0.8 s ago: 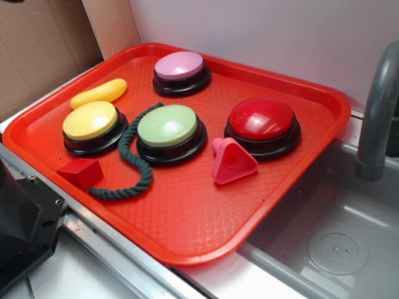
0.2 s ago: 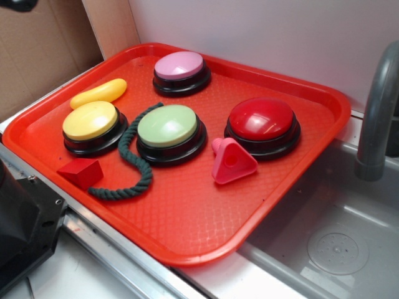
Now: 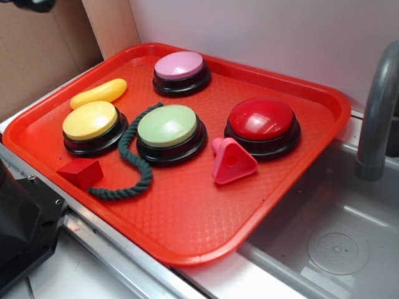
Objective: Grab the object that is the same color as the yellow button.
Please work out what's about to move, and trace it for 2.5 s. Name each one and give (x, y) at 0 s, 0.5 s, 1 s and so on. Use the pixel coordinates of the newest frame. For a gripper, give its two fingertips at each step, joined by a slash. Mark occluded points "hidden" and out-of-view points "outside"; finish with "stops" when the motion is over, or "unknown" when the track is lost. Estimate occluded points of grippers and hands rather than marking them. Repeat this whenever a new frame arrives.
yellow toy banana: (99, 94) (99, 94) (99, 94) (99, 94) (94, 98) (86, 94)
robot's right gripper: outside/(45, 8) (38, 18)/(71, 25) (62, 49)/(93, 58) (85, 81)/(112, 90) (92, 97)/(116, 106) (92, 100)/(110, 106)

